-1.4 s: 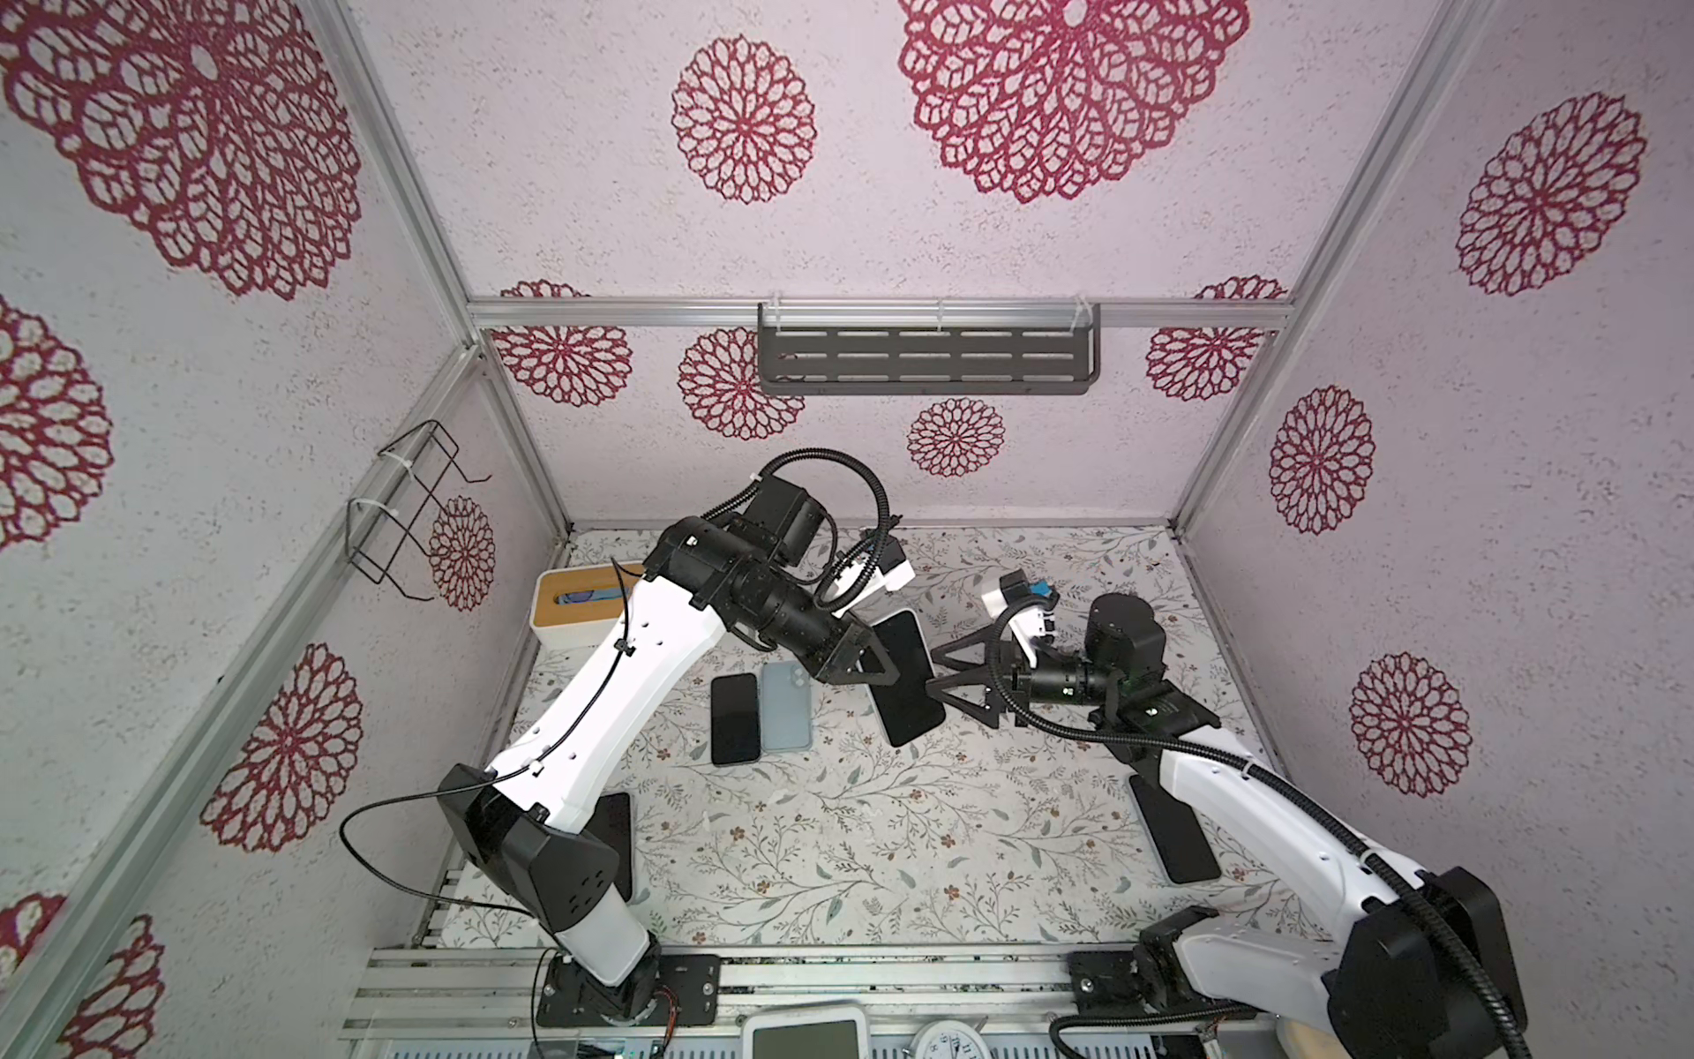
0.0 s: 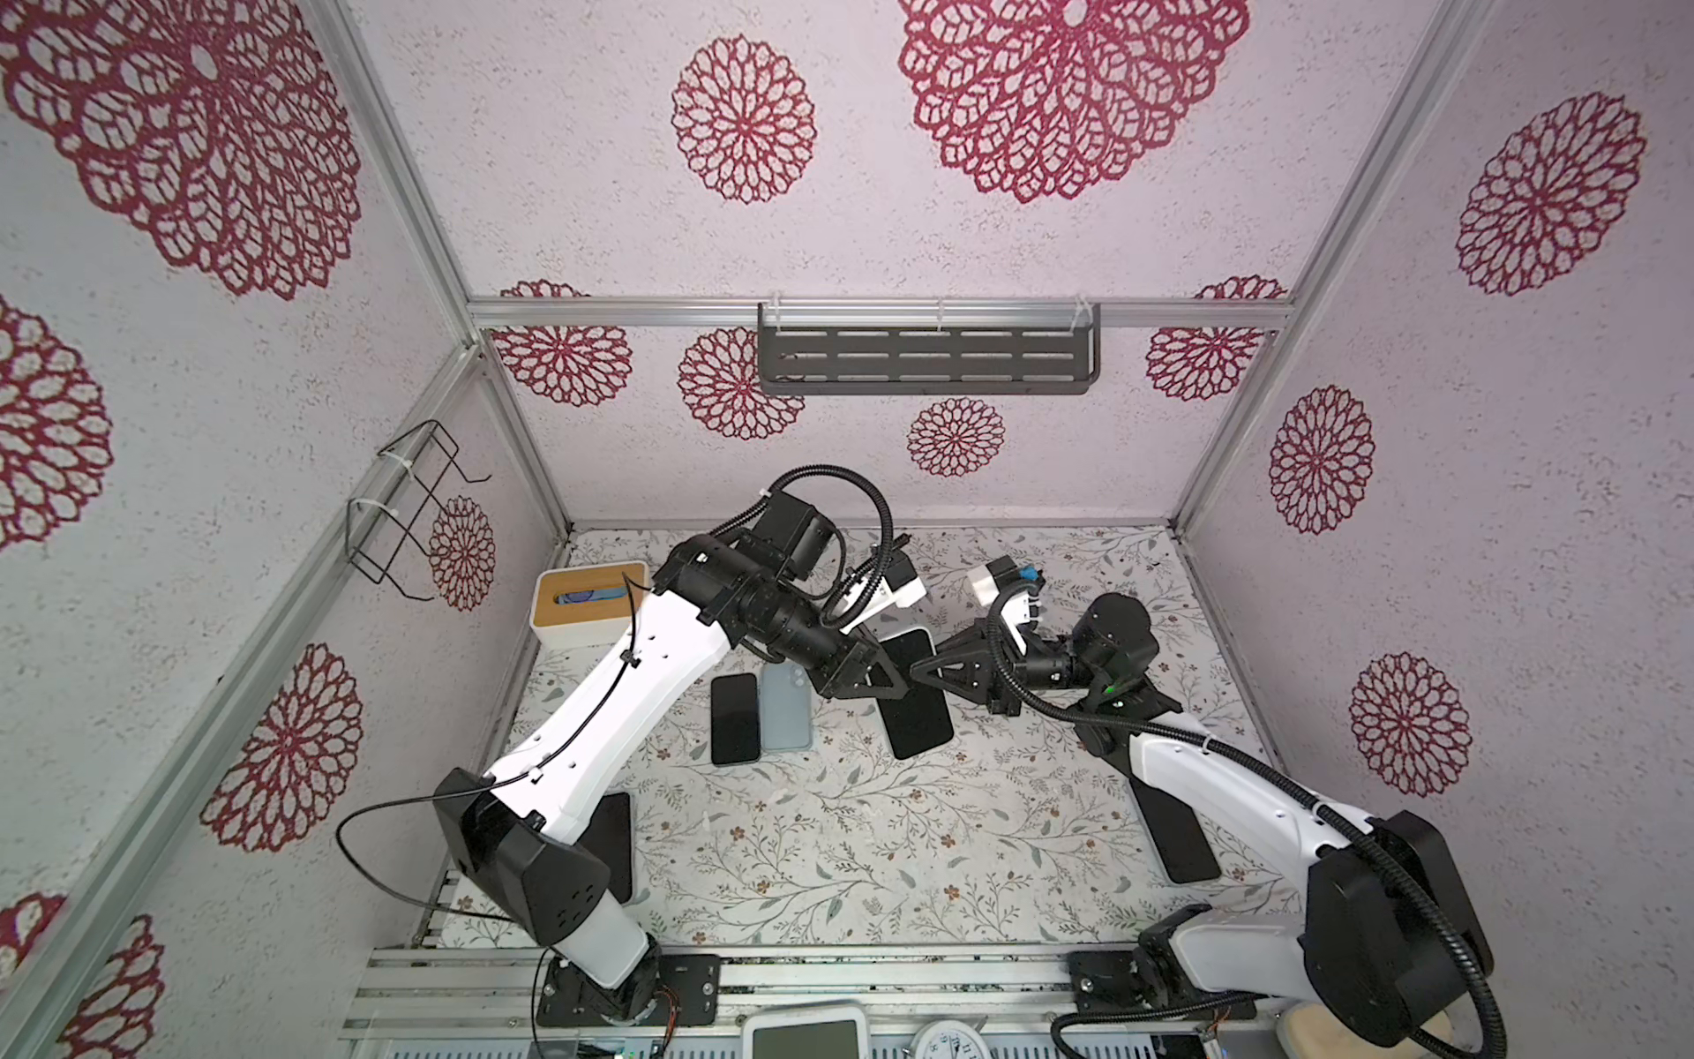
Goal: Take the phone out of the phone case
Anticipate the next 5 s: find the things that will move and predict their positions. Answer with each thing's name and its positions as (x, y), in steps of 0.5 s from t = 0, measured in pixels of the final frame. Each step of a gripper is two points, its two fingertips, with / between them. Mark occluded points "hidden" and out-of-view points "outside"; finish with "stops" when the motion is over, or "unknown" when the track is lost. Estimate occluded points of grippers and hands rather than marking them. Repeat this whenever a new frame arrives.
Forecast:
black phone: (911, 694) (890, 672) (870, 651) (860, 647) (863, 659) (864, 657) (868, 651) (875, 644) (882, 637) (887, 630) (890, 624)
light blue phone case: (911, 694) (890, 672) (870, 651) (860, 647) (863, 659) (864, 657) (868, 651) (875, 644) (882, 637) (887, 630) (890, 624)
robot's left gripper: (899, 685)/(903, 690) (899, 659)/(905, 665) (890, 649)/(892, 651) (864, 642)/(866, 645) (869, 650)/(870, 653) (869, 646)/(871, 649) (872, 645)/(873, 648) (875, 645)/(876, 648) (891, 634)/(892, 636) (900, 614)/(900, 616) (902, 607)/(902, 608)
robot's right gripper: (912, 670)/(911, 665) (908, 649)/(907, 644) (917, 663)/(912, 641) (900, 731)/(900, 701) (892, 732)/(890, 706) (885, 727)/(883, 714) (883, 726)/(881, 720) (884, 728)/(883, 721) (889, 719)/(889, 711) (889, 703)/(890, 694) (888, 697)/(889, 687)

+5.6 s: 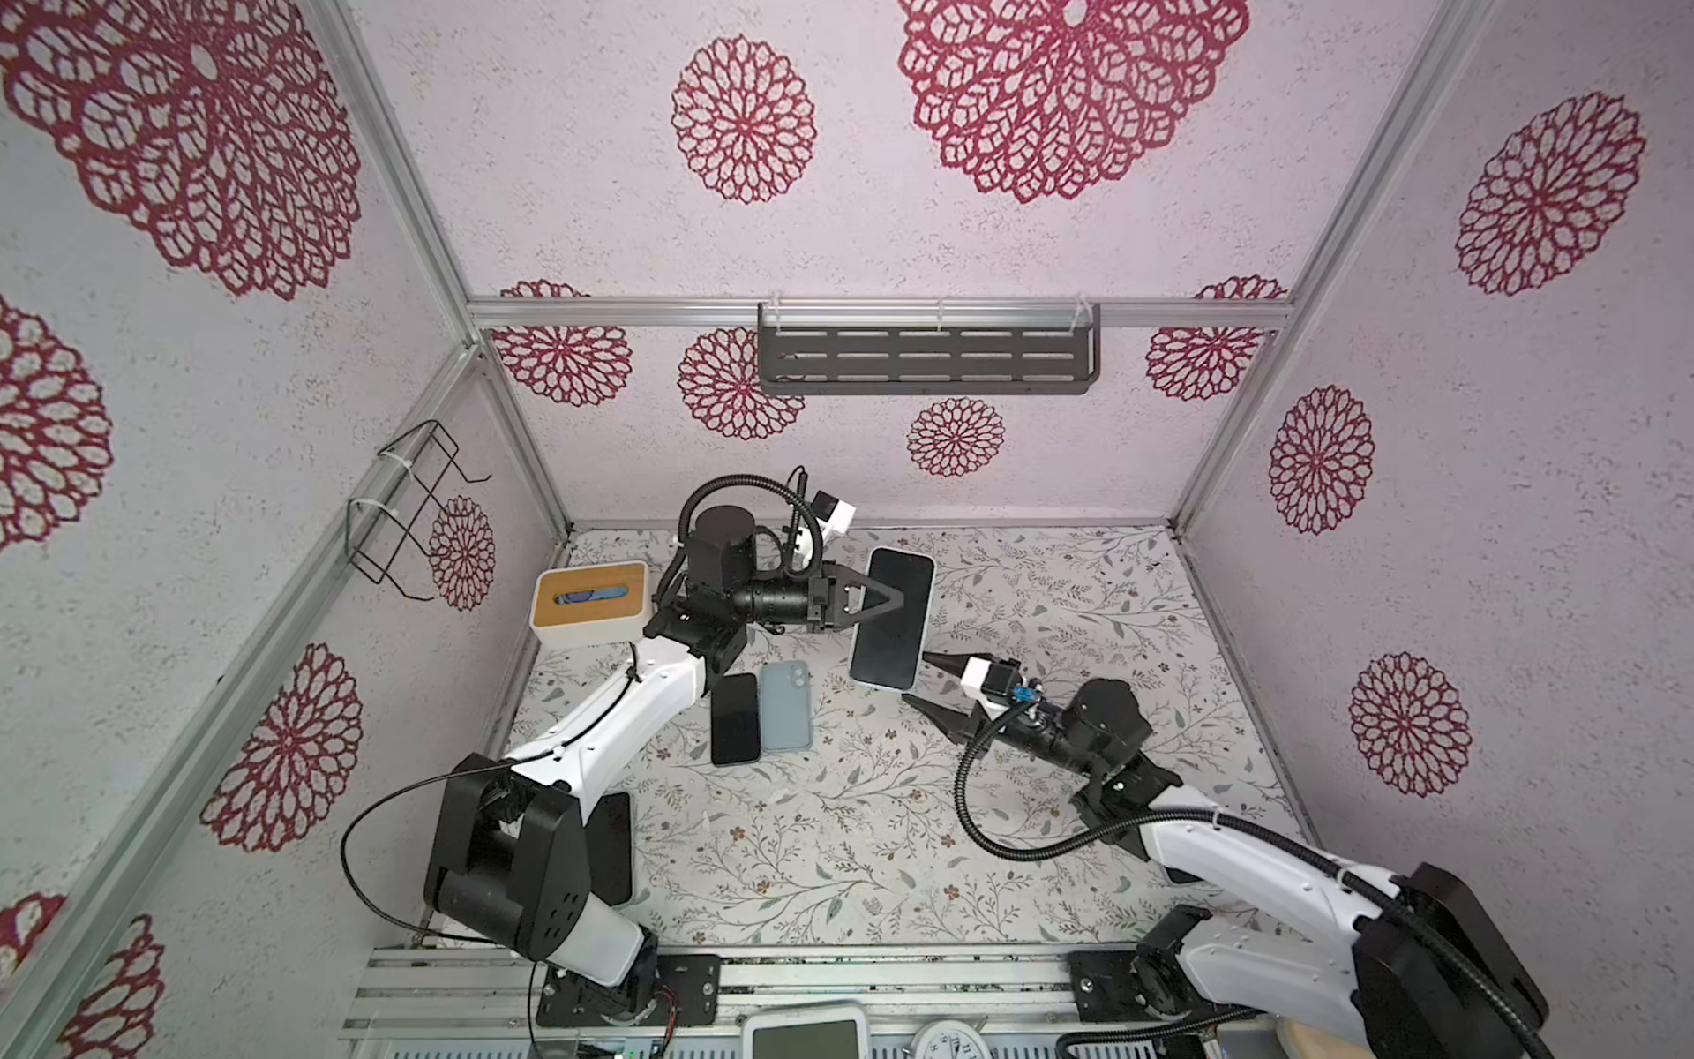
black phone: (892, 617) (860, 561) (881, 561) (886, 565) (891, 565) (896, 564) (904, 581) (914, 607) (929, 653) (944, 698) (953, 725)
light blue phone case: (892, 617) (860, 561) (881, 561) (886, 565) (891, 565) (896, 564) (904, 581) (914, 607) (931, 653) (948, 698) (958, 725)
robot's left gripper: (897, 600)/(899, 599) (861, 545)/(862, 541) (879, 545)/(880, 541) (889, 553)/(890, 549) (891, 553)/(892, 549) (896, 548)/(897, 545) (902, 552)/(902, 549) (916, 587)/(917, 584) (902, 625)/(929, 606) (911, 667)/(970, 693) (912, 691)/(960, 733)
robot's right gripper: (903, 696)/(920, 657) (916, 675)/(932, 654) (896, 658)/(903, 646) (897, 643)/(901, 635) (899, 640)/(901, 634) (906, 637)/(907, 630) (917, 630)/(918, 625) (930, 628)/(930, 627) (942, 674)/(943, 675) (950, 701)/(951, 702) (951, 706)/(952, 708)

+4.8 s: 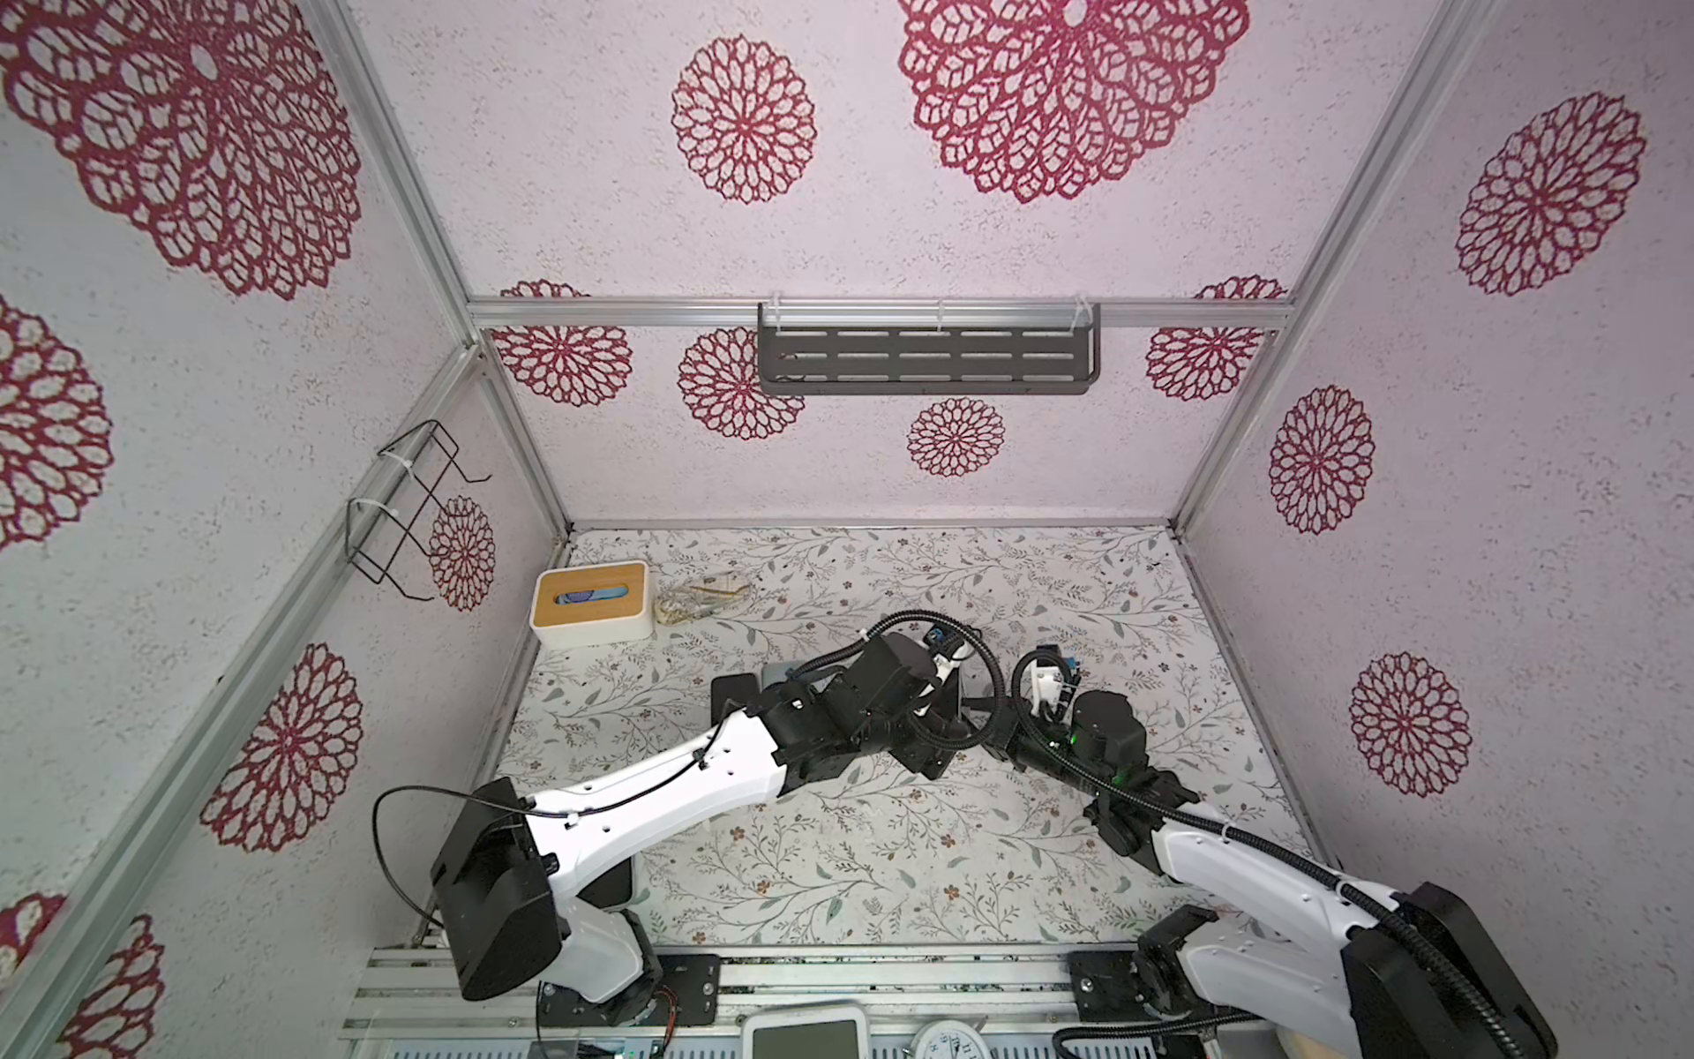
black phone: (953, 725) hidden hidden (911, 672) hidden (842, 710) (838, 704) (834, 699) (834, 699) (827, 699) (796, 702)
light blue phone case: (958, 725) hidden hidden (945, 722) (945, 731) (943, 735) (937, 720) (925, 702) (892, 694) (877, 694) (844, 695)
black phone: (733, 717) (733, 717) (733, 717) (733, 717) (733, 717) (733, 717) (733, 717) (733, 717) (733, 717) (727, 718) (695, 721)
light blue phone case: (783, 707) (783, 707) (783, 707) (783, 707) (783, 707) (783, 707) (783, 707) (783, 707) (783, 707) (777, 707) (745, 710)
robot's left gripper: (912, 693)/(965, 734) (924, 693)/(951, 721) (931, 710)/(936, 715) (872, 688)/(877, 693) (849, 712)/(852, 717) (845, 704)/(850, 713) (842, 717)/(852, 736) (799, 680)/(846, 719) (708, 651)/(781, 651) (700, 658)/(775, 654) (688, 657)/(762, 648)
robot's right gripper: (950, 704)/(951, 705) (951, 705)/(952, 706) (949, 714)/(950, 715) (962, 734)/(963, 735) (955, 732)/(957, 733) (951, 739)/(952, 741) (944, 734)/(945, 736) (935, 719)/(936, 720) (908, 711)/(910, 712) (893, 711)/(894, 712) (852, 711)/(853, 712)

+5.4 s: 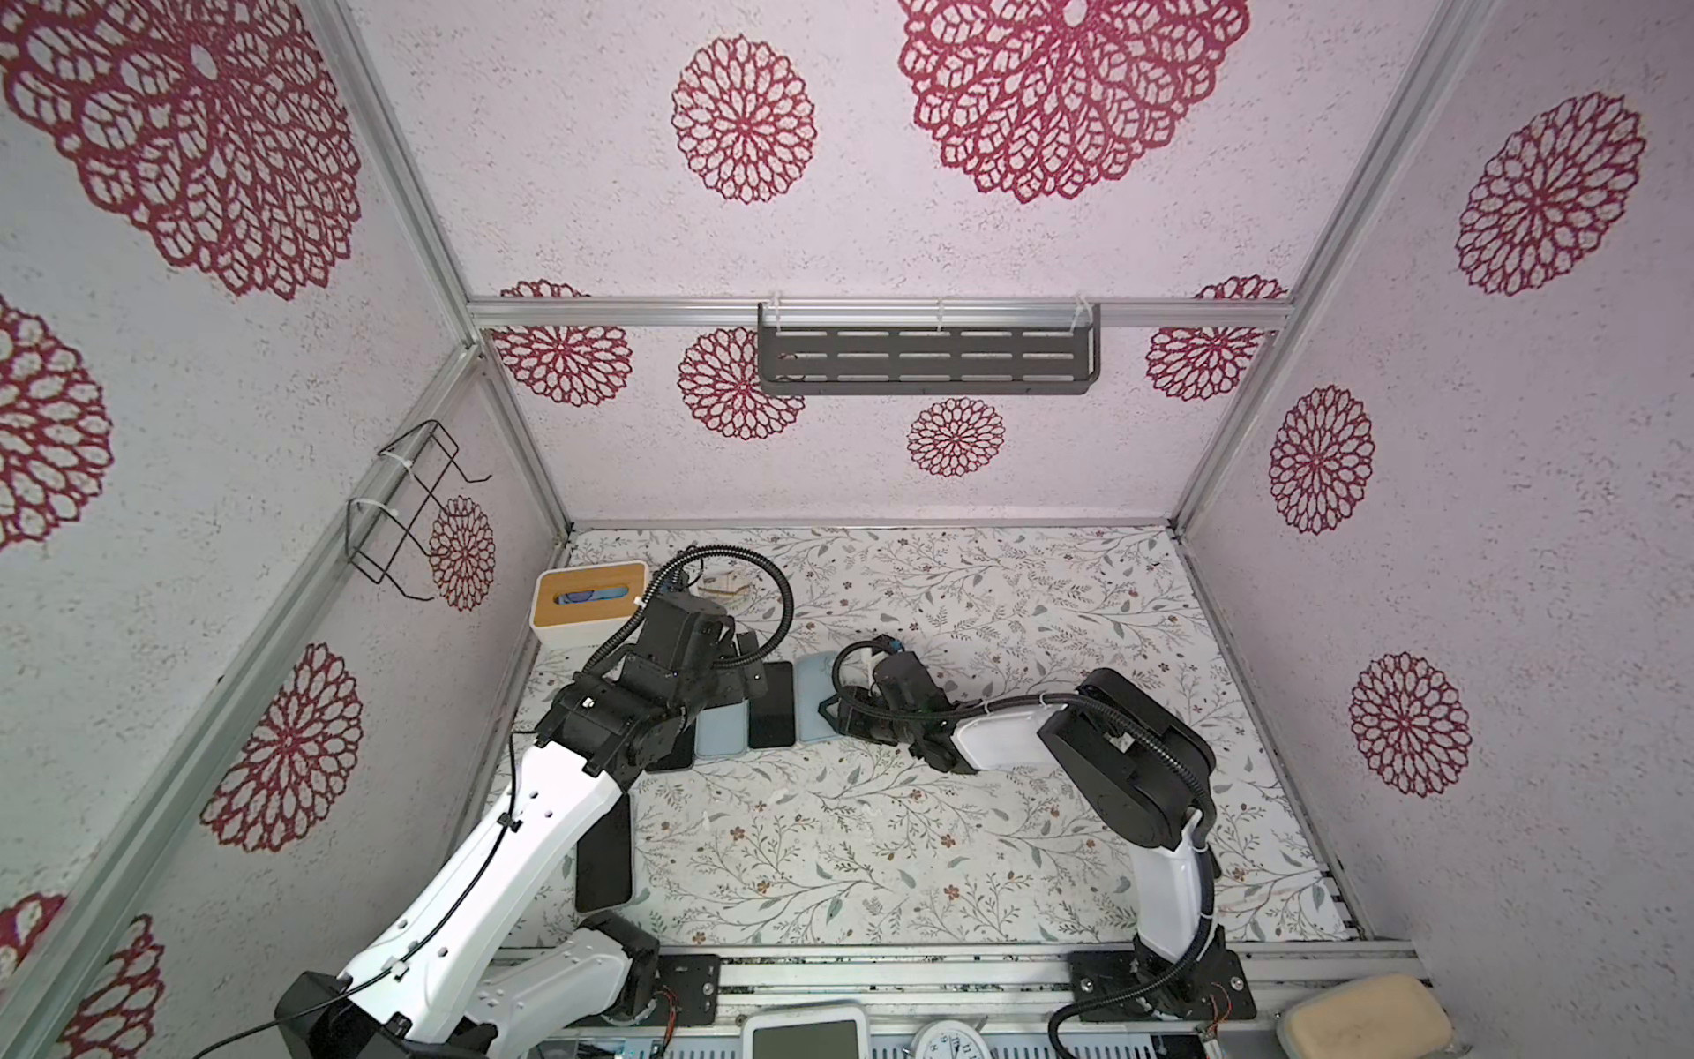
black phone in a pale case: hidden hidden (1173, 826) (1173, 826) (1173, 826) (1173, 826) (1162, 826) (1128, 813) stops
robot's left gripper: (678, 666)/(753, 652) (647, 690)/(719, 661) (640, 709)/(710, 677) (723, 684)/(790, 670) (731, 677)/(797, 665) (729, 676)/(795, 664) (728, 684)/(794, 672) stops
robot's right gripper: (821, 708)/(839, 713) (835, 714)/(889, 717) (933, 672)/(1000, 671) (1162, 733)/(1231, 781) (1191, 776)/(1234, 843) (1172, 768)/(1208, 833) (1156, 772)/(1193, 836) (1108, 783)/(1150, 842) (1092, 787)/(1144, 841) (1088, 799)/(1152, 843) (1091, 801)/(1140, 834)

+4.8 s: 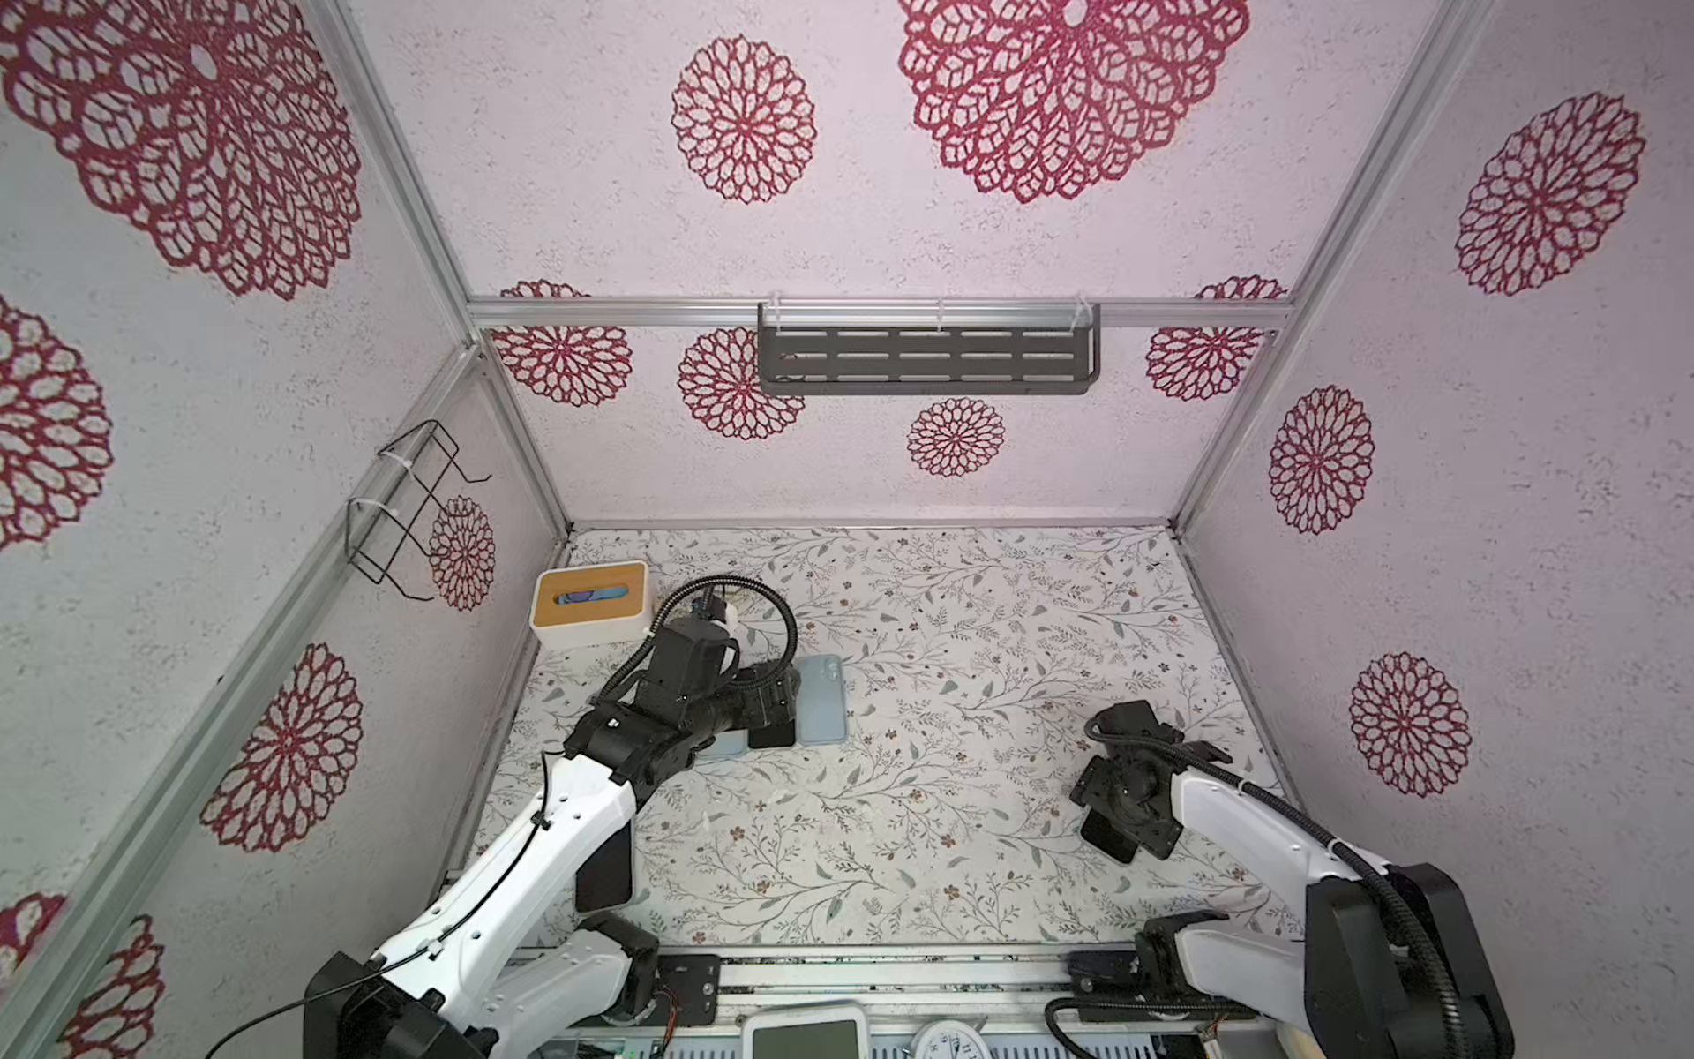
black phone in a pale case: (1125, 813) (1120, 813) (1084, 785) (994, 736) (957, 732) (949, 731) (941, 720) (834, 598) stops
robot's left gripper: (735, 688)/(799, 679) (753, 685)/(813, 673) (805, 695)/(857, 679) (884, 700)/(922, 676) (906, 702)/(931, 682) (928, 714)/(938, 706) (928, 707)/(932, 704) (807, 588)/(810, 586) stops
robot's right gripper: (1088, 800)/(1144, 836) (1090, 803)/(1139, 833) (1064, 789)/(1115, 810) (965, 743)/(1011, 745) (930, 745)/(974, 739) (924, 746)/(966, 739) (924, 743)/(966, 736) (923, 693)/(949, 688) (870, 673)/(879, 663) (873, 662)/(878, 655) (874, 649)/(875, 648)

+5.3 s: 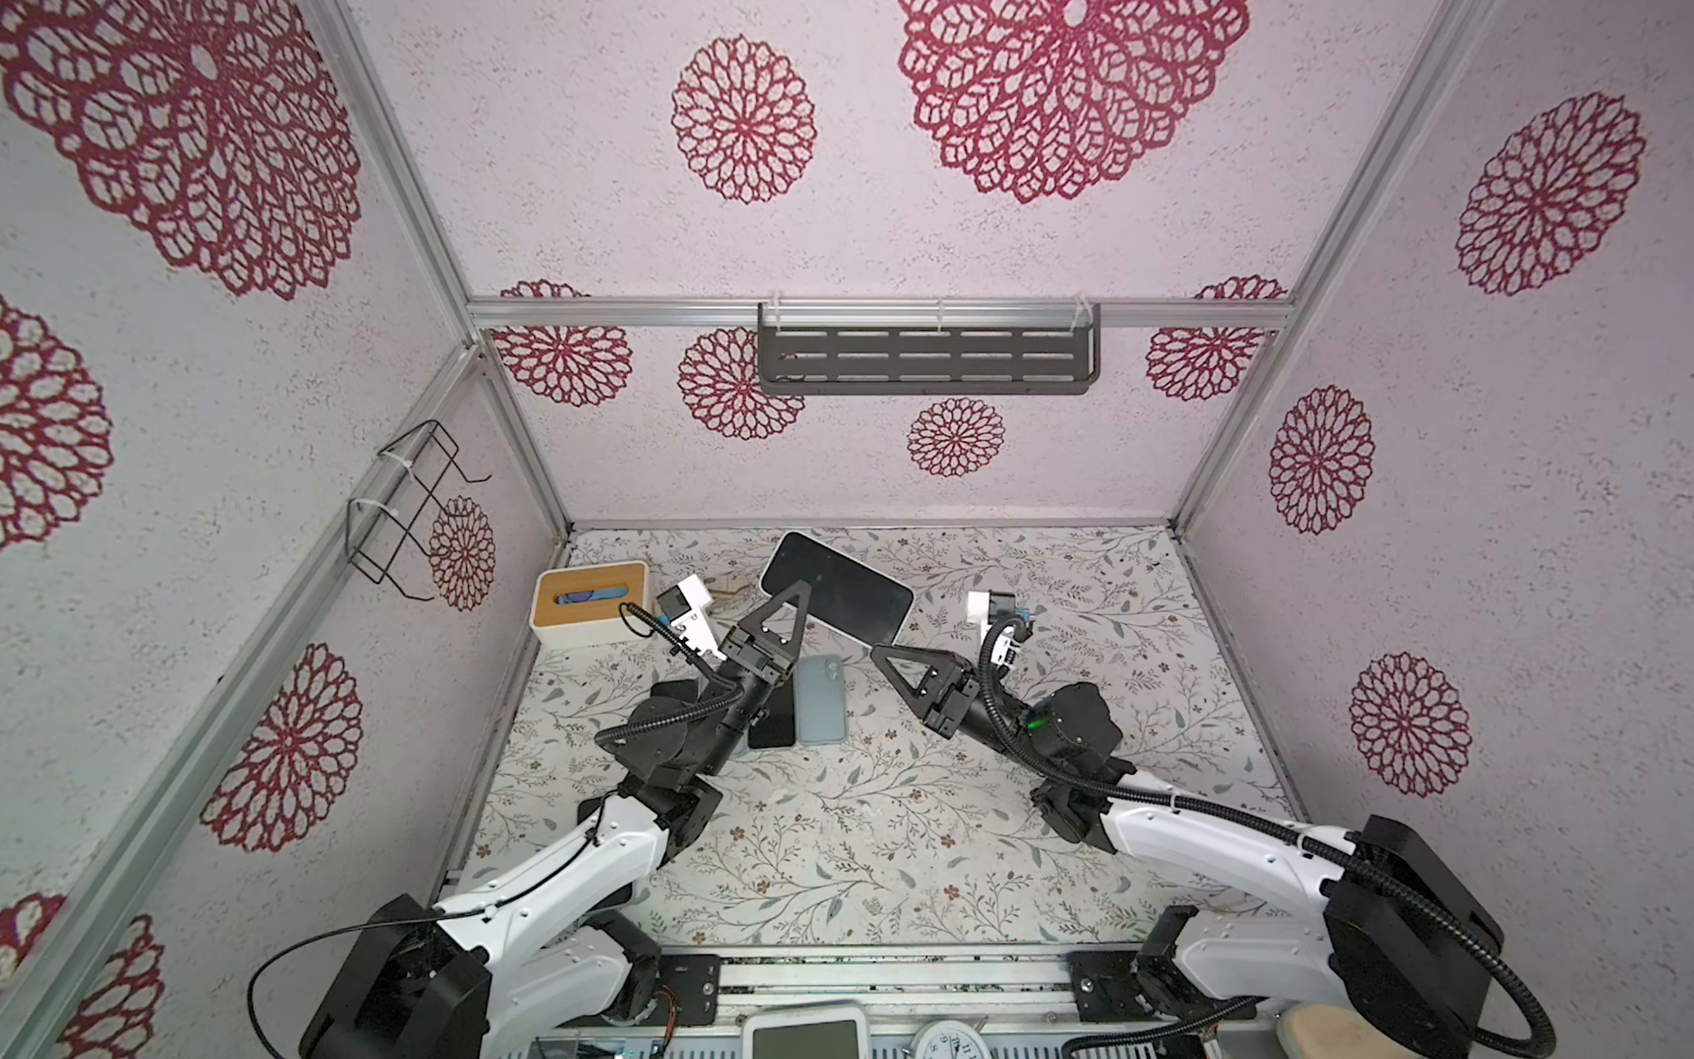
black phone in a pale case: (836, 588) (846, 590) (850, 593) (858, 577) (855, 577) (850, 581) (844, 585) (863, 580) (876, 604) (847, 582) (848, 603)
robot's left gripper: (807, 586)/(807, 585) (832, 586)/(832, 582) (821, 587)/(821, 582) (827, 571)/(827, 568) (824, 572)/(824, 569) (816, 575)/(816, 572) (815, 581)/(815, 577) (835, 577)/(834, 572) (847, 593)/(848, 587) (823, 564)/(825, 560) (833, 602)/(837, 603)
robot's right gripper: (874, 650)/(875, 649) (884, 657)/(887, 653) (912, 673)/(934, 650) (901, 664)/(915, 643) (895, 636)/(895, 625) (885, 635)/(884, 631) (880, 640)/(880, 638) (893, 640)/(896, 635) (906, 634)/(908, 632) (958, 653)/(981, 624) (908, 711)/(913, 673)

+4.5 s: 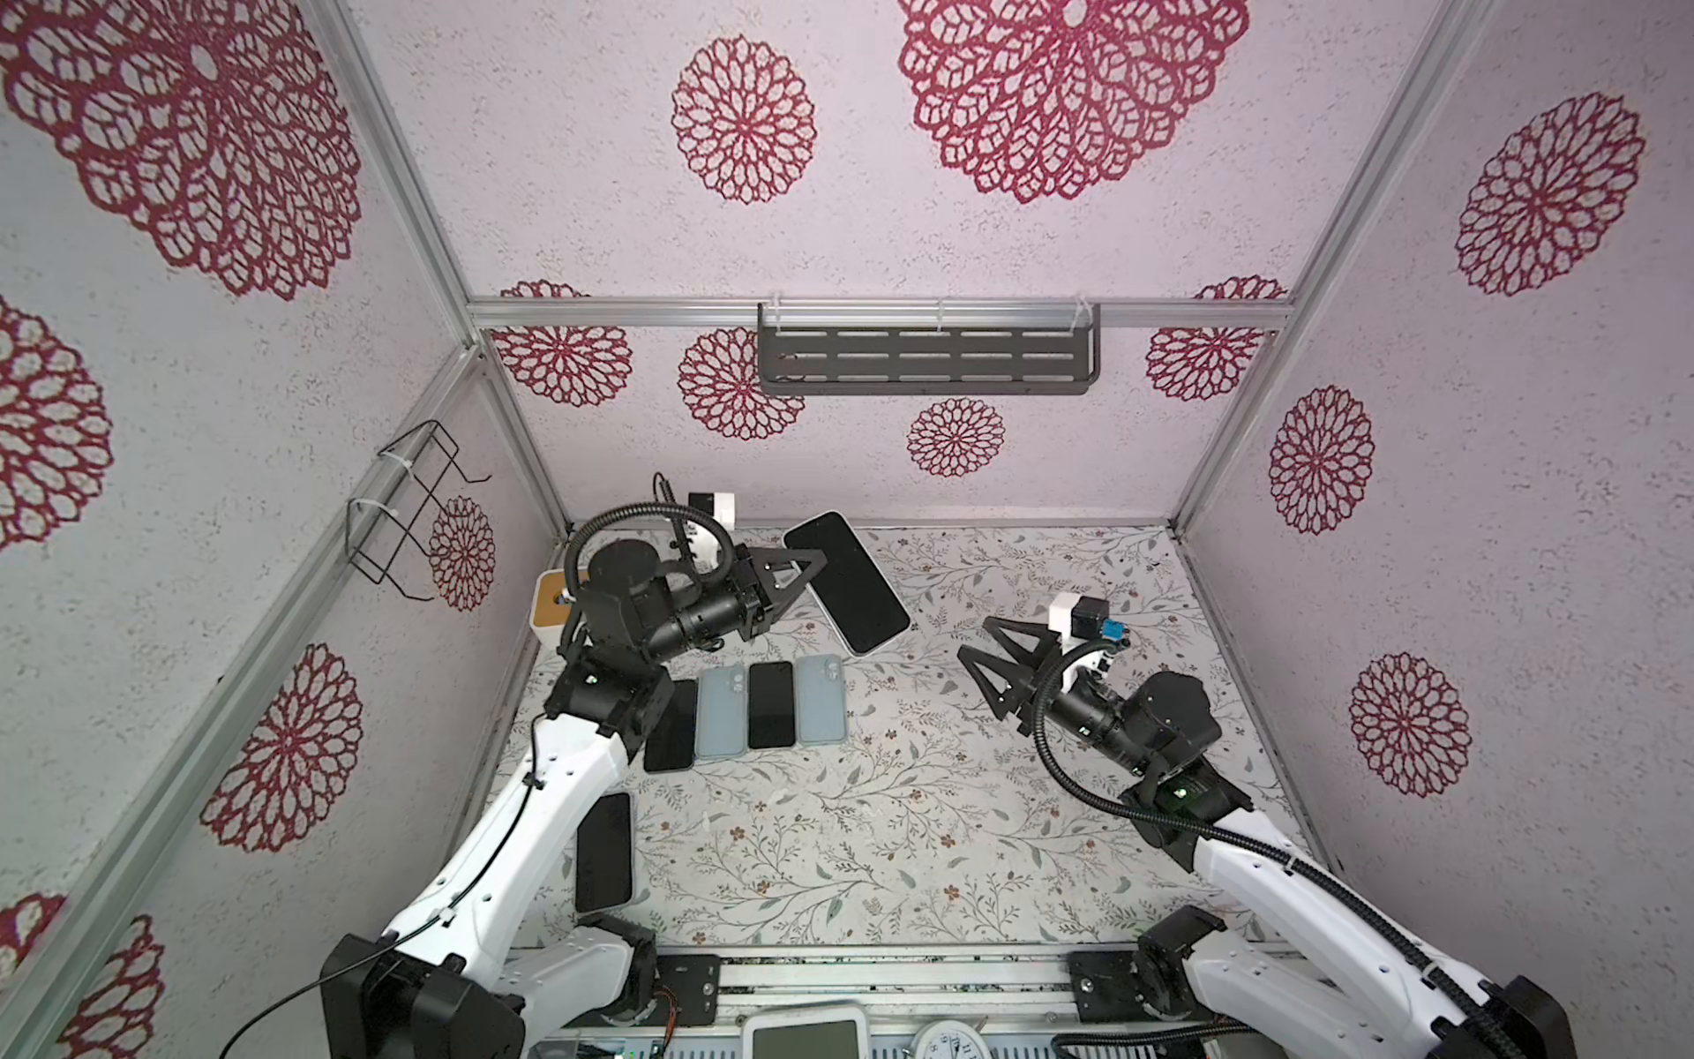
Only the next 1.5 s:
black phone in a pale case: (847, 582) (848, 603) (849, 623) (850, 635)
robot's left gripper: (823, 564)/(825, 560) (833, 602)/(837, 603) stops
robot's right gripper: (958, 653)/(981, 624) (908, 711)/(913, 673) (883, 724)/(881, 693) (878, 712)/(877, 699)

